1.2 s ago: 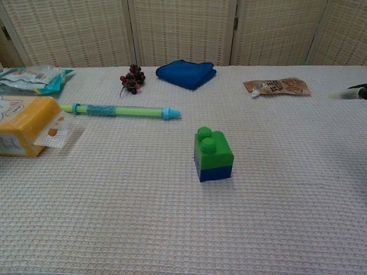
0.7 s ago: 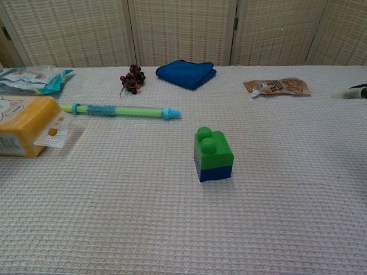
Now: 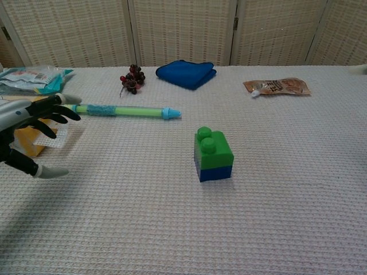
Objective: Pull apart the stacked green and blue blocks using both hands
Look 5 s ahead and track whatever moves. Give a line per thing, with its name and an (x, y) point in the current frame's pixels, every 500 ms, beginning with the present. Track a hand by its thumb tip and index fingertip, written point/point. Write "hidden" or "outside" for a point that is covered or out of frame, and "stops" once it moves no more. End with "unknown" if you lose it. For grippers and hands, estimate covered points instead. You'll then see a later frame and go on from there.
green toy block: (213, 149) (213, 149) (213, 149) (213, 149) (213, 149) (213, 149) (212, 147) (207, 137) (193, 114) (177, 90) (176, 90)
blue toy block: (213, 161) (213, 161) (213, 161) (213, 161) (213, 161) (213, 161) (212, 159) (207, 151) (197, 130) (184, 107) (183, 107)
left robot hand: (68, 171)/(81, 101) (125, 173)/(129, 108) (171, 170)/(167, 108) (188, 167)/(178, 107) (202, 167)/(191, 109) (217, 163)/(202, 105) (214, 162)/(202, 113) (209, 151)/(198, 115) (195, 127)/(181, 92) (179, 103)/(164, 67) (178, 103)/(162, 67)
right robot hand: (366, 119)/(349, 71) outside outside outside outside outside outside outside (336, 131)/(307, 81) (264, 133)/(237, 93) (218, 118)/(195, 85)

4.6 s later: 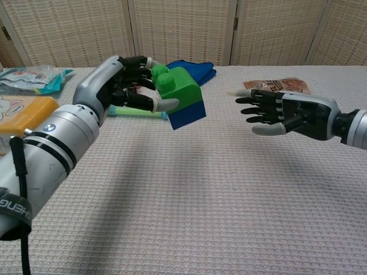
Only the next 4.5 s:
green toy block: (177, 89) (176, 90) (180, 92) (181, 91) (178, 81) (158, 79) (120, 108) (122, 133) (128, 153) (129, 156)
blue toy block: (183, 107) (183, 107) (187, 110) (189, 112) (191, 114) (209, 119) (259, 128) (268, 140) (258, 145) (259, 147)
left robot hand: (178, 103)/(163, 66) (178, 103)/(162, 68) (182, 104)/(165, 69) (184, 103)/(166, 68) (180, 95)/(162, 60) (160, 92)/(143, 58) (122, 121)/(110, 91) (122, 144)/(113, 115) (124, 146)/(117, 105) (83, 136)/(92, 82)
right robot hand: (252, 130)/(227, 93) (209, 115)/(188, 82) (199, 118)/(186, 90) (191, 120)/(185, 95) (193, 124)/(188, 97) (212, 131)/(204, 101) (263, 142)/(251, 108) (274, 153)/(257, 122) (274, 145)/(247, 107) (305, 127)/(266, 78)

